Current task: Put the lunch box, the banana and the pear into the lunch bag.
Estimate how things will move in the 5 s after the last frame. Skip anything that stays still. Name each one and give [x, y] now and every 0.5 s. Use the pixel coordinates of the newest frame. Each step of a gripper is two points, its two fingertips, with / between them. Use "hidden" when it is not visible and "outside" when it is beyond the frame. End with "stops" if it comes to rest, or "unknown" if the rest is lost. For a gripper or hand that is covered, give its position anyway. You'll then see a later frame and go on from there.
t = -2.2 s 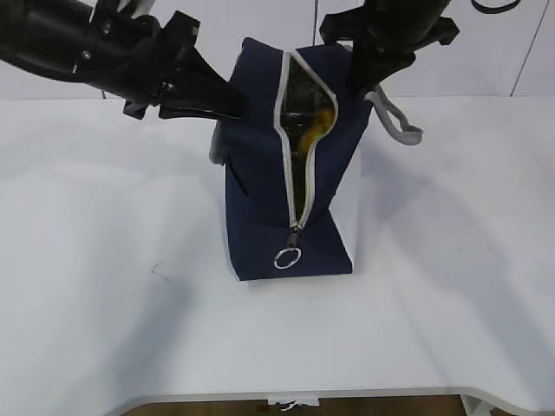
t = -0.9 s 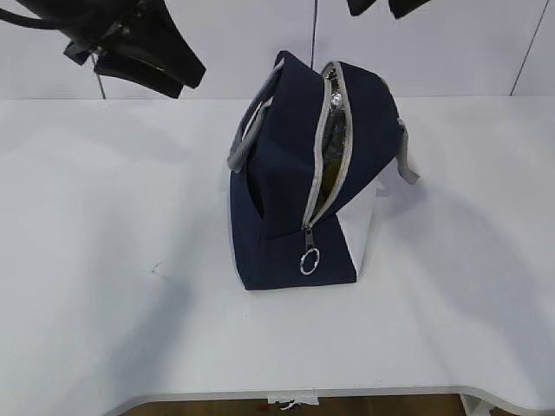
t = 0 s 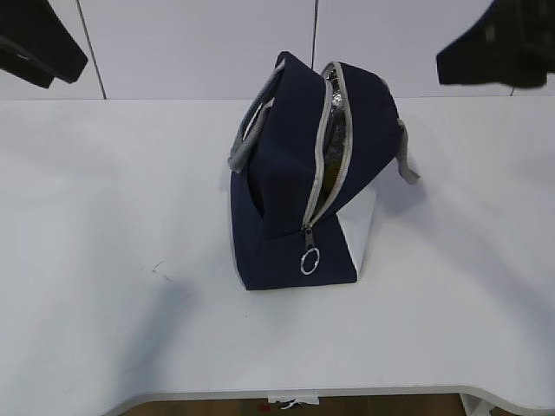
robot's left gripper: [56, 75]/[81, 71] [48, 80]/[73, 77] [43, 81]/[67, 79] stops
robot's right gripper: [441, 77]/[482, 70] [403, 112]/[440, 101] [332, 229]/[364, 203] [346, 276]/[380, 259] [303, 297]/[333, 273] [297, 285]/[327, 267] [279, 278]/[309, 261] [275, 280]/[305, 262] [279, 278]/[303, 263] [284, 278]/[307, 264] [291, 274]/[304, 267]

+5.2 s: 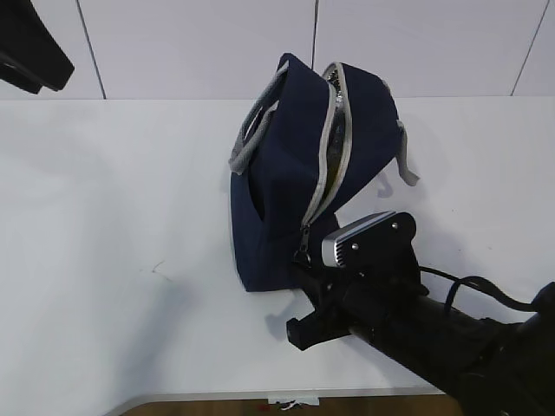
navy and white lunch bag: [307, 172] [307, 172] [305, 172] [297, 170] [286, 170] [285, 168] [281, 161] [280, 160] [280, 161] [279, 162] [277, 165]
robot's left gripper: [46, 81]/[67, 79] [48, 81]/[69, 78] [58, 78]/[79, 74] [41, 81]/[62, 81] [34, 142]/[52, 149] [118, 175]/[132, 184] [148, 185]/[161, 194] [173, 163]/[194, 178] [194, 142]/[216, 157] [217, 147]/[221, 149] [209, 160]/[209, 160]
robot's right gripper: [294, 272]/[301, 268] [299, 271]/[299, 271] [311, 244]/[311, 244] [295, 177]/[295, 177] [273, 110]/[273, 110] [276, 116]/[276, 116] [266, 83]/[266, 83] [265, 88]/[265, 88] [265, 88]/[265, 88] [265, 88]/[265, 88] [265, 76]/[265, 76]

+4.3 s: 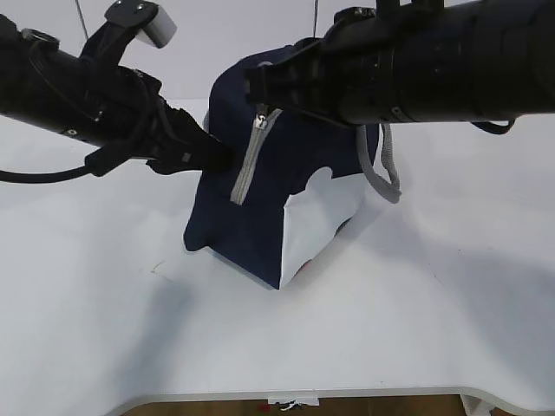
navy and white lunch bag: [280, 161] [278, 164] [276, 171] [273, 185] [264, 197] [264, 201] [273, 210] stops
robot's left gripper: [211, 144]/[227, 155] [216, 158]/[216, 158] [201, 169]/[201, 169] [192, 178]/[192, 179] [163, 179]/[163, 179] [163, 182]/[163, 183] [165, 111]/[190, 134] [222, 29]/[252, 35] [263, 66]/[289, 67] [274, 71]/[299, 70] [269, 99]/[292, 98]
robot's right gripper: [265, 88]/[265, 88] [265, 87]/[265, 87] [292, 61]/[292, 61] [351, 30]/[351, 30] [384, 54]/[384, 54] [382, 65]/[382, 65] [371, 51]/[371, 51] [359, 68]/[359, 68] [354, 72]/[354, 72] stops

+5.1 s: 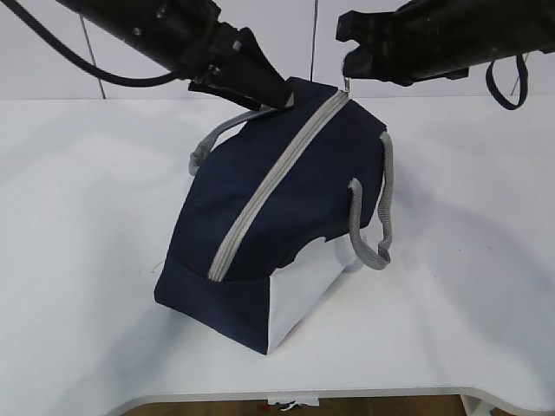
navy and white lunch bag: [273, 214] [273, 214] [273, 214] [271, 214] [258, 205] [238, 201] [225, 199] [221, 205] [229, 220] [230, 223] [231, 226]
robot's left gripper: [260, 99]/[281, 98] [245, 106]/[265, 100] [263, 131]/[286, 129] [257, 137]/[270, 137] [238, 120]/[239, 120] [218, 92]/[219, 93] [203, 80]/[204, 81] [202, 85]/[203, 86] [219, 121]/[220, 122] [222, 136]/[225, 138] [208, 134]/[228, 144]
robot's right gripper: [351, 70]/[351, 70] [351, 70]/[351, 70] [351, 70]/[351, 70] [351, 70]/[351, 70] [353, 63]/[353, 63] [348, 90]/[348, 90] [337, 139]/[337, 139] [334, 150]/[335, 150] [335, 151]/[335, 151] [330, 144]/[338, 146] [322, 124]/[344, 125]

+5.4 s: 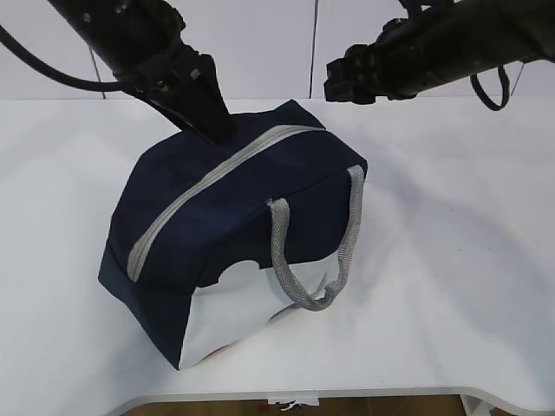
robot's left gripper: [197, 127]/[224, 137] [150, 91]/[183, 105] [70, 43]/[112, 61] [8, 109]/[47, 132] outside outside outside stops
robot's right gripper: [328, 95]/[351, 93] [351, 99]/[374, 91] [443, 173]/[468, 161] [474, 201]/[501, 189] [539, 196]/outside outside outside stops

